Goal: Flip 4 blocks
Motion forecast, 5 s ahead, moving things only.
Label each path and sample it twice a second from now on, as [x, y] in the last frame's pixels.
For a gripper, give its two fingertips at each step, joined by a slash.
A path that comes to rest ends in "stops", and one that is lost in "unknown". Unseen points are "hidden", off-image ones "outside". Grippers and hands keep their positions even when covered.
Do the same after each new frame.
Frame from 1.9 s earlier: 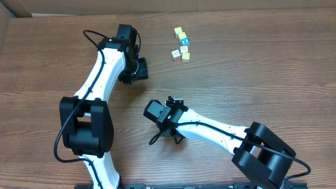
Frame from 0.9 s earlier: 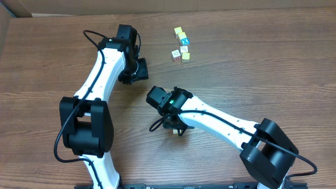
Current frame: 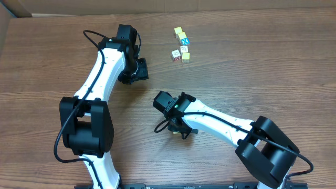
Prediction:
robot's left gripper: [135, 80]/[146, 78] [135, 80]/[146, 78] [135, 80]/[146, 78] [135, 80]/[146, 78] [135, 80]/[146, 78] [135, 80]/[146, 78] [135, 80]/[146, 78] [134, 80]/[146, 78] [136, 86]/[142, 85] [114, 84]/[130, 80] [103, 91]/[131, 83]
robot's right gripper: [185, 127]/[185, 127] [182, 127]/[182, 127] [187, 129]/[187, 129] [179, 133]/[179, 133] [177, 139]/[177, 139] [176, 136]/[176, 136] [175, 135]/[176, 135] [176, 132]/[177, 132] [199, 101]/[216, 103] [218, 88]/[243, 95] [217, 85]/[242, 92]

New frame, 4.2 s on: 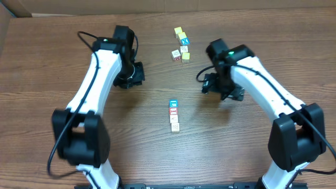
robot's left gripper: [132, 85]/[139, 84] [104, 89]/[132, 81] stops
robot's right gripper: [209, 92]/[233, 97] [219, 88]/[244, 95] [216, 82]/[241, 89] [216, 79]/[240, 86] [216, 79]/[240, 86] [216, 79]/[240, 86] [217, 43]/[244, 51] [254, 46]/[293, 42] [268, 95]/[304, 92] [270, 106]/[308, 96] [261, 108]/[296, 97]

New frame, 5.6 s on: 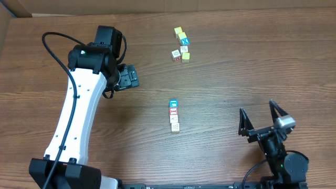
robot's left gripper: [103, 91]/[131, 83] [103, 91]/[131, 83] [103, 91]/[131, 83] [103, 91]/[131, 83] [103, 91]/[131, 83] [98, 90]/[127, 81] [89, 104]/[120, 93] [97, 124]/[122, 113] [83, 92]/[109, 87] [80, 99]/[107, 100] [89, 103]/[114, 103]

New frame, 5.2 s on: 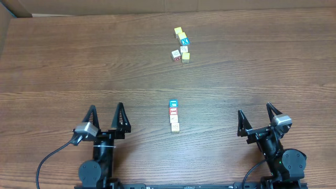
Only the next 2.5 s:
robot's left gripper: [95, 106]/[119, 104] [100, 113]/[125, 110] stops

